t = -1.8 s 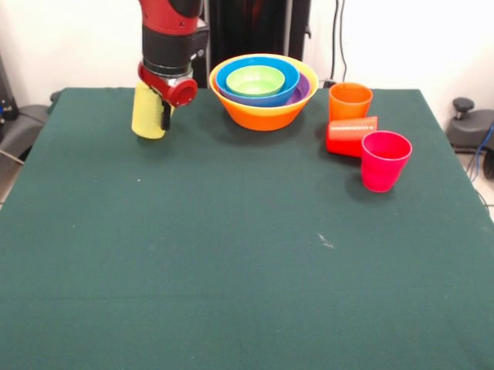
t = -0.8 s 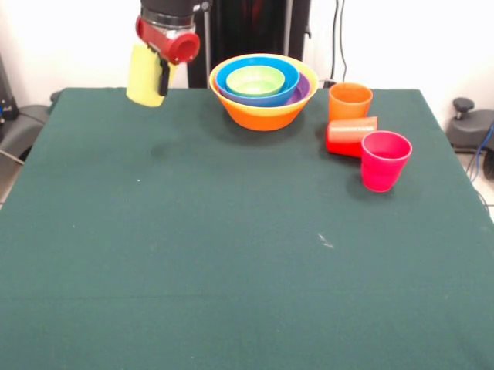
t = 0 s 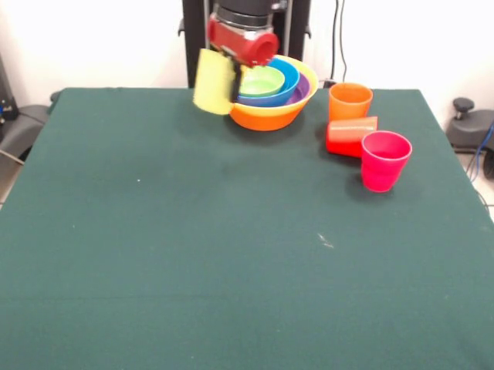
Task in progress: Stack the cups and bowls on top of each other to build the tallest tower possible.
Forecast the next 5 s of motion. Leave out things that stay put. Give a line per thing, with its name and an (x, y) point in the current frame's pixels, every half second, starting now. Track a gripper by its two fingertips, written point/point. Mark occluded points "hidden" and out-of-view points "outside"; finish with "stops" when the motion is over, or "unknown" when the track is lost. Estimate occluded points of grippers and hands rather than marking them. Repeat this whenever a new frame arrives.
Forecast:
yellow cup: (217, 82) (256, 93) (287, 94) (323, 90) (352, 89) (366, 93) (360, 115) (364, 133) (386, 117) (405, 100) (418, 102)
pink cup: (384, 160) (384, 160) (384, 160) (384, 160) (384, 160) (384, 160) (387, 161) (400, 162) (407, 161) stops
gripper: (227, 99)/(227, 99) (267, 110)/(267, 110) (292, 114)/(292, 114) (334, 107)/(334, 107) (358, 107)/(358, 107) (378, 112)/(378, 112) (360, 132)/(360, 132) (369, 159)/(369, 159) (393, 139)/(393, 139) (413, 122)/(413, 122) (429, 122)/(429, 122)

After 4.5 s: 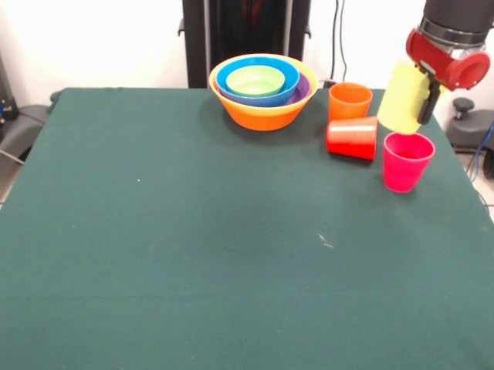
yellow cup: (407, 98) (419, 102) (419, 117) (417, 129) (419, 130) (417, 126) (410, 124) (396, 136) (389, 138) (384, 133) (374, 130)
pink cup: (407, 161) (407, 161) (407, 161) (407, 162) (406, 162) (405, 163) (403, 163) (393, 164) (386, 165) (381, 160) (371, 157)
gripper: (415, 121)/(415, 121) (430, 123)/(430, 123) (430, 138)/(430, 138) (425, 152)/(425, 152) (428, 153)/(428, 153) (427, 145)/(427, 145) (421, 144)/(421, 144) (401, 161)/(401, 161) (397, 161)/(397, 161) (390, 154)/(390, 154) (381, 153)/(381, 153)

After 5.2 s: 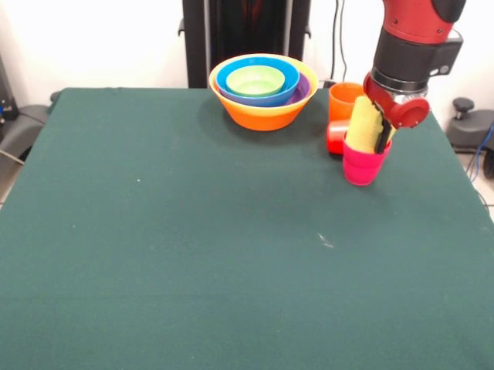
gripper: (373, 151)/(370, 147) (373, 157)/(361, 142) (372, 155)/(360, 140) (384, 105)/(372, 91) (391, 48)/(377, 35) (348, 61)/(339, 48) (332, 78)/(324, 64) (353, 83)/(343, 69) (349, 84)/(339, 70) (333, 89)/(324, 75) (333, 94)/(325, 79)

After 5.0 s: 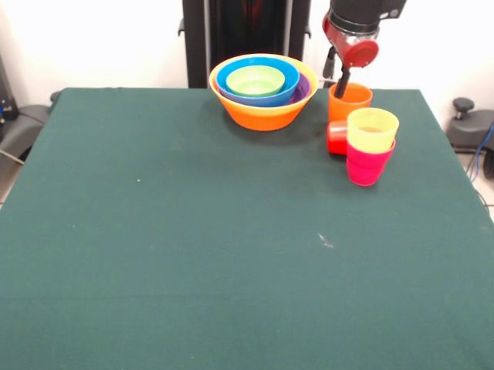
gripper: (333, 94)/(325, 79) (335, 94)/(326, 79) (328, 101)/(320, 85) (319, 110)/(312, 94) (323, 109)/(315, 93) (348, 98)/(338, 83) (351, 97)/(340, 81) (345, 108)/(335, 93) (358, 116)/(347, 102) (359, 116)/(348, 102) (346, 124)/(337, 112)

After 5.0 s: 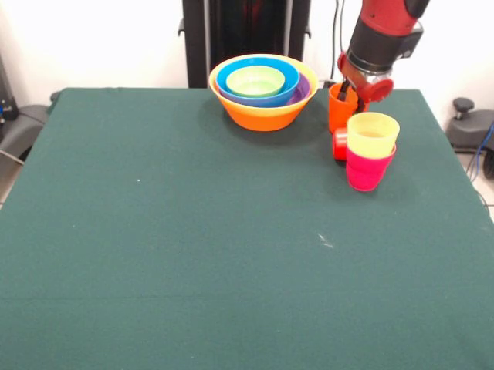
orange cup: (347, 109) (334, 103) (337, 94) (349, 57) (337, 29) (322, 32) (323, 54) (332, 75) (344, 87) (364, 87) (365, 88)
red cup: (359, 143) (358, 140) (357, 135) stops
gripper: (350, 123)/(339, 109) (340, 120)/(340, 120) (340, 118)/(340, 118) (359, 85)/(359, 85) (352, 41)/(352, 41) (326, 40)/(326, 40) (330, 69)/(330, 69) (330, 95)/(330, 95) (336, 112)/(336, 112) (371, 109)/(371, 109) (379, 105)/(379, 105)

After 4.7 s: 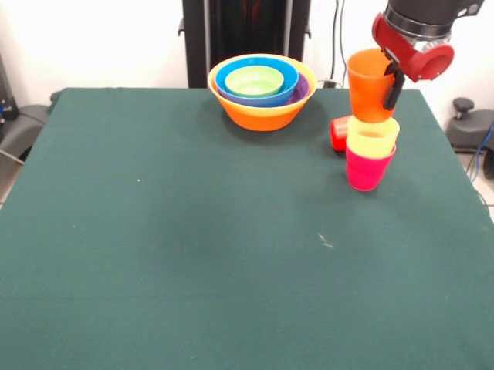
yellow cup: (371, 142) (371, 142) (371, 142) (372, 141) (372, 141) (372, 141) (372, 142) (371, 142) (372, 140) (360, 134) (356, 133)
pink cup: (369, 162) (369, 162) (369, 162) (370, 161) (370, 161) (370, 161) (370, 161) (369, 161) (369, 160) (360, 157) (358, 156)
orange cup: (373, 85) (360, 89) (343, 104) (344, 105) (349, 104) (354, 103) (355, 105) (359, 106) (372, 103) (358, 102) (354, 102)
gripper: (381, 105)/(381, 105) (365, 111)/(365, 111) (348, 125)/(348, 125) (352, 125)/(352, 125) (356, 124)/(356, 124) (363, 123)/(363, 123) (364, 126)/(364, 126) (371, 126)/(371, 126) (381, 121)/(381, 121) (363, 118)/(363, 118) (360, 119)/(360, 119)

